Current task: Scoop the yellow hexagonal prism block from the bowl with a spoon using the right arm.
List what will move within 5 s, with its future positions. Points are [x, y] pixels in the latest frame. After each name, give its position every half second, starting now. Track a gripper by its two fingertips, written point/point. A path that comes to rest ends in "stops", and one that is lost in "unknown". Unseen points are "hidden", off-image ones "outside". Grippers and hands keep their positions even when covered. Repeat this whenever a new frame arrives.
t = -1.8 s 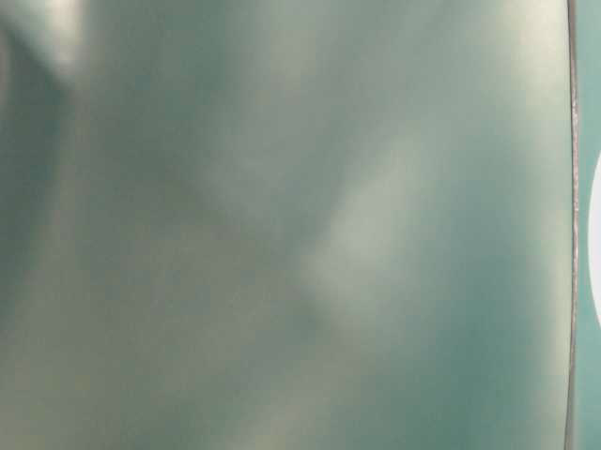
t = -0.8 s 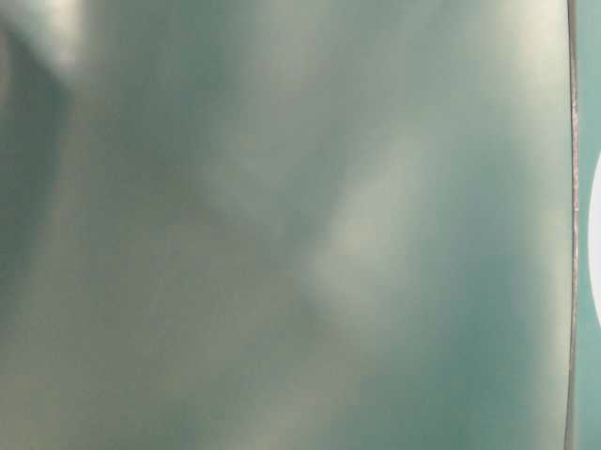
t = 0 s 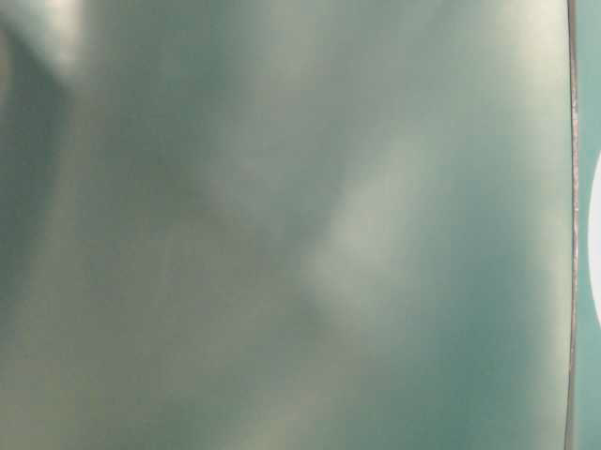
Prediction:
red plastic spoon: hidden hidden hidden hidden hidden hidden hidden hidden [599, 92] [576, 103] [565, 114]
robot's right gripper: outside outside outside outside outside outside outside outside outside outside/[523, 14] [505, 69]/[507, 73]

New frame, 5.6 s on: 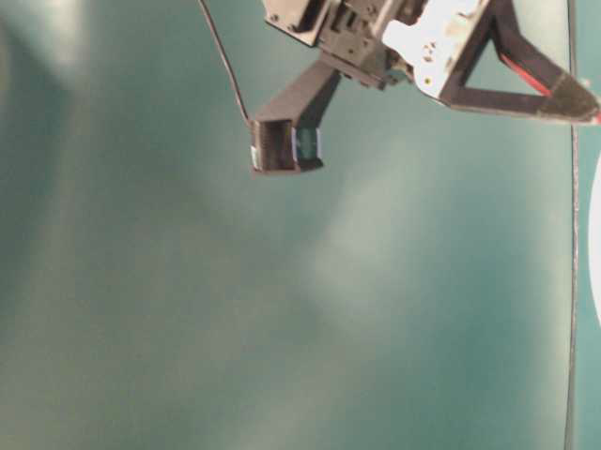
red plastic spoon: [597, 118] [596, 109] [595, 141] [598, 165] [596, 154] [592, 134] [588, 115] hidden [597, 122] hidden [599, 227]
robot's right gripper: [586, 121]/[575, 123] outside outside [595, 197]/[583, 186] [579, 204]/[570, 190] [529, 136]/[534, 123] [552, 104]/[556, 93] outside outside outside/[591, 199] [583, 242]/[574, 223]

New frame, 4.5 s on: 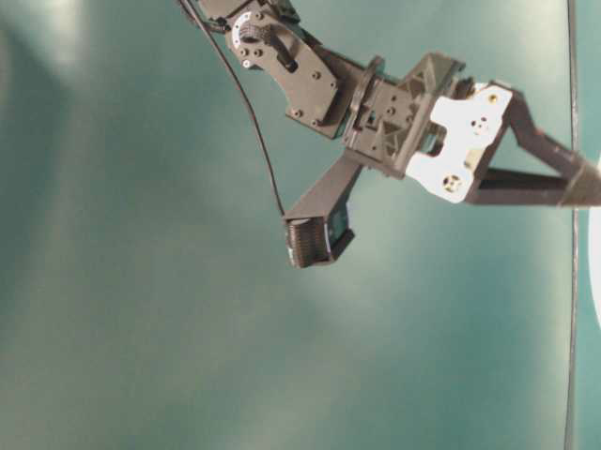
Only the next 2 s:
red plastic spoon: hidden [599, 227] [514, 239] [433, 227] [390, 199]
yellow hexagonal block: hidden hidden hidden [429, 270] [380, 239]
robot's right gripper: [599, 217]/[591, 199] [583, 242]/[574, 223] [537, 227]/[534, 211] [385, 163]/[399, 158] [350, 142]/[368, 140]

